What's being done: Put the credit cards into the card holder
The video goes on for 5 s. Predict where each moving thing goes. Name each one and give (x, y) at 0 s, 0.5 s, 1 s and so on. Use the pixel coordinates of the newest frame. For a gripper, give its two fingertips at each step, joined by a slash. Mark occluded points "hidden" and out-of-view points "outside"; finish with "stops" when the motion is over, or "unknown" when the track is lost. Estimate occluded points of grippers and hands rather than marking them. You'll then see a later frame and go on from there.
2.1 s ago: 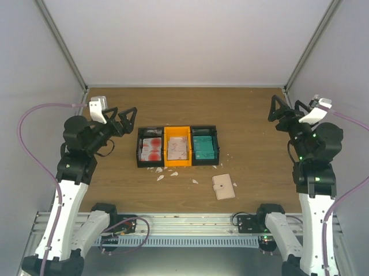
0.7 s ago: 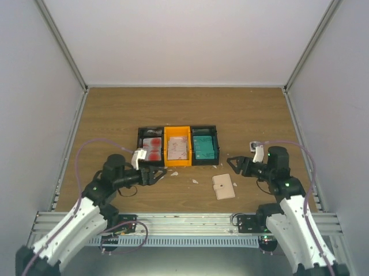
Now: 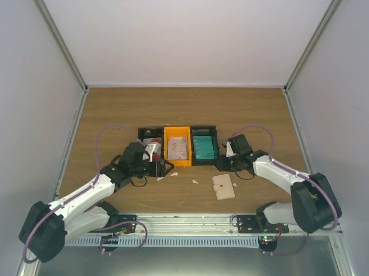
black and orange three-bin tray: (178, 146) (172, 140) (168, 139) stops
beige card holder: (223, 187) (223, 187) (223, 187) (218, 186) (208, 183) (202, 179) stops
pale pink credit card: (178, 145) (171, 140) (167, 137) stops
robot's left gripper: (163, 166)/(174, 166) (161, 163)/(173, 163) (161, 157)/(173, 158) (166, 158)/(177, 161) (173, 171)/(183, 174) (193, 176)/(200, 177) (199, 175)/(207, 177) (195, 175)/(204, 177) (197, 175)/(199, 175) (197, 175)/(198, 175) (184, 175)/(185, 175)
robot's right gripper: (215, 165)/(221, 165) (209, 153)/(212, 153) (210, 155)/(221, 155) (225, 186)/(236, 188) (207, 184)/(214, 187) (209, 178)/(217, 180) (208, 178)/(214, 179) (207, 179)/(213, 180) (205, 180)/(210, 181) (207, 180)/(208, 181) (207, 179)/(210, 179)

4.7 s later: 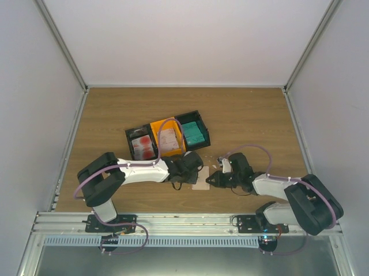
robot's left gripper: (191, 175)/(192, 176) (174, 174)/(185, 175) (181, 176)/(195, 177) (186, 176)/(187, 176) (195, 171)/(195, 171) (198, 172)/(198, 172) (174, 179)/(175, 179) (169, 182)/(175, 182) (158, 161)/(171, 158) (152, 152)/(166, 150) (153, 143)/(172, 145)
robot's right gripper: (207, 180)/(208, 180) (208, 174)/(216, 175) (206, 177)/(217, 176) (204, 177)/(215, 175) (209, 165)/(222, 166) (214, 166)/(222, 166) (204, 176)/(210, 176) (191, 177)/(200, 175) (190, 183)/(205, 178) (190, 183)/(206, 178) (187, 171)/(203, 167)

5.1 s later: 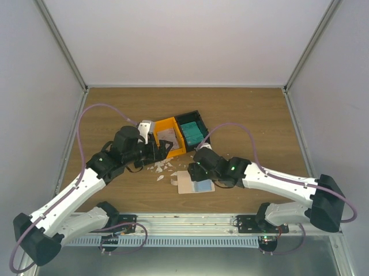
black and orange three-bin tray: (168, 139) (168, 139) (168, 139) (168, 139) (169, 139) (170, 140) (171, 141) (172, 142) (172, 145) stops
pale pink credit card: (167, 137) (167, 137) (167, 137) (167, 137) (169, 140) (170, 141) (171, 142) (172, 143) (174, 145) stops
robot's left gripper: (153, 141)/(172, 144) (165, 138)/(175, 141) (166, 135)/(175, 140) (169, 134)/(173, 138) (168, 137)/(173, 141) (171, 137)/(177, 141) (173, 142)/(179, 145) (174, 144)/(179, 147) (176, 146)/(180, 148) (180, 149)/(184, 151) (182, 154)/(187, 157)
robot's right gripper: (189, 169)/(204, 166) (197, 162)/(211, 160) (210, 154)/(223, 154) (211, 153)/(222, 153) (208, 144)/(218, 143) (211, 140)/(221, 139) (208, 145)/(219, 144) stops

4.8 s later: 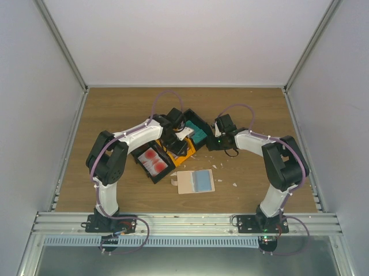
pale pink credit card: (175, 147) hidden hidden hidden hidden hidden hidden hidden hidden hidden (170, 128)
robot's left gripper: (182, 153)/(186, 156) (182, 155)/(188, 158) (183, 156)/(189, 160) (183, 157)/(188, 160) (183, 156)/(188, 159) (183, 156)/(187, 158) (183, 156)/(186, 158) (182, 156)/(185, 158) (182, 156)/(184, 157) (180, 152)/(181, 152) (170, 132)/(171, 132)
robot's right gripper: (207, 145)/(217, 144) (207, 145)/(217, 144) (207, 145)/(217, 145) (207, 145)/(217, 145) (207, 146)/(217, 145) (207, 146)/(217, 145) (207, 146)/(217, 145) (206, 146)/(216, 145) (206, 146)/(216, 145) (206, 145)/(216, 145) (195, 156)/(206, 152)

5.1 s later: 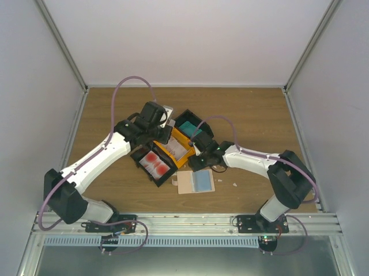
black and orange three-bin tray: (174, 148) (172, 146) (169, 141) stops
pale pink credit card: (170, 128) (164, 128) (162, 128) (175, 160) (183, 179) (186, 181) (189, 180) (192, 181) (194, 181) (198, 181) (202, 181)
robot's left gripper: (167, 131)/(168, 131) (162, 131)/(162, 132) (158, 132)/(159, 132) (172, 160)/(172, 160) (180, 183)/(181, 183) (184, 181)/(184, 181) (187, 181)/(187, 181) (190, 182)/(190, 181) (192, 183)/(193, 183) (196, 183)/(196, 183) (201, 183)/(201, 183)
robot's right gripper: (190, 164)/(201, 160) (181, 166)/(192, 162) (176, 159)/(188, 155) (192, 163)/(204, 160) (206, 184)/(217, 180) (207, 186)/(217, 183) (207, 186)/(215, 184) (207, 186)/(215, 184) (207, 186)/(215, 184) stops

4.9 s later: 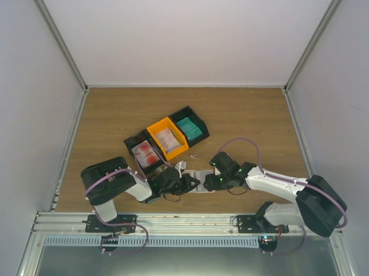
robot's left gripper: (199, 183)/(200, 182) (201, 184)/(203, 184) (196, 185)/(202, 183) (192, 186)/(197, 185) (199, 184)/(200, 184) (200, 183)/(201, 183) (196, 186)/(197, 186) (198, 186)/(199, 185) stops
robot's right gripper: (204, 185)/(215, 184) (205, 184)/(216, 183) (207, 180)/(218, 179) (207, 178)/(218, 177) (206, 177)/(217, 176) (205, 177)/(215, 176) (204, 177)/(214, 177) (204, 178)/(214, 177) stops

